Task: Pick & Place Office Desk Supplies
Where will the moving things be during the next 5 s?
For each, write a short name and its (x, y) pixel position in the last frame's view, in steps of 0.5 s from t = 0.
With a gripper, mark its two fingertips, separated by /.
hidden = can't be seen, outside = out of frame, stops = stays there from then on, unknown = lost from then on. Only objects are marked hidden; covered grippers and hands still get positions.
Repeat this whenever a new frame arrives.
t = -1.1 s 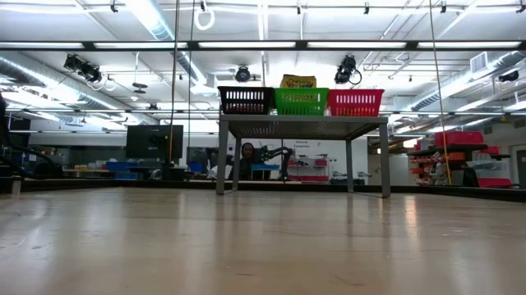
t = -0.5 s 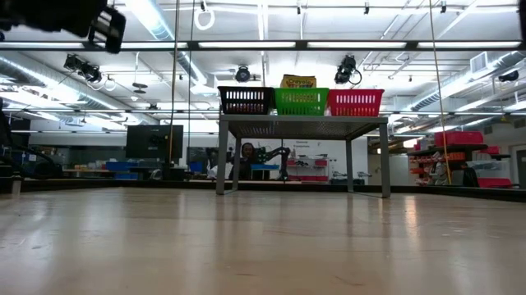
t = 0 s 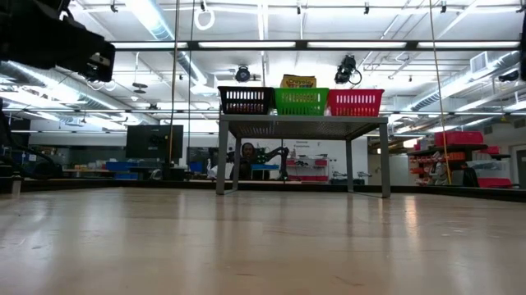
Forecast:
robot's left gripper: (102, 39)/(102, 39) (122, 49)/(122, 49) (138, 70)/(138, 70) (149, 46)/(149, 46) (129, 53)/(129, 53) (129, 54)/(129, 54) (129, 54)/(129, 54) (129, 55)/(129, 55) (131, 59)/(131, 58) (140, 71)/(140, 71) (140, 70)/(140, 70)
robot's right gripper: outside (426, 65)/(426, 65) (398, 66)/(398, 66) (397, 57)/(397, 57) (398, 57)/(398, 57) (416, 9)/(416, 9) (484, 3)/(484, 3) (468, 26)/(468, 26) (444, 41)/(444, 41) (427, 52)/(427, 52) (429, 55)/(425, 57)

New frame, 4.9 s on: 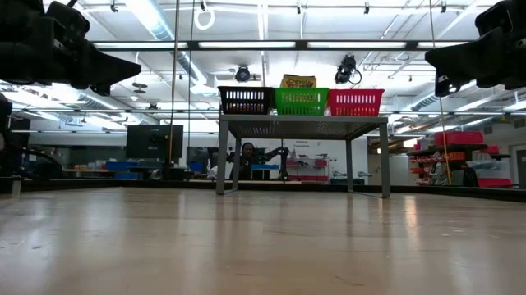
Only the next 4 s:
robot's left gripper: (140, 72)/(140, 71) (135, 63)/(134, 63) (126, 50)/(125, 49) (138, 63)/(138, 63) stops

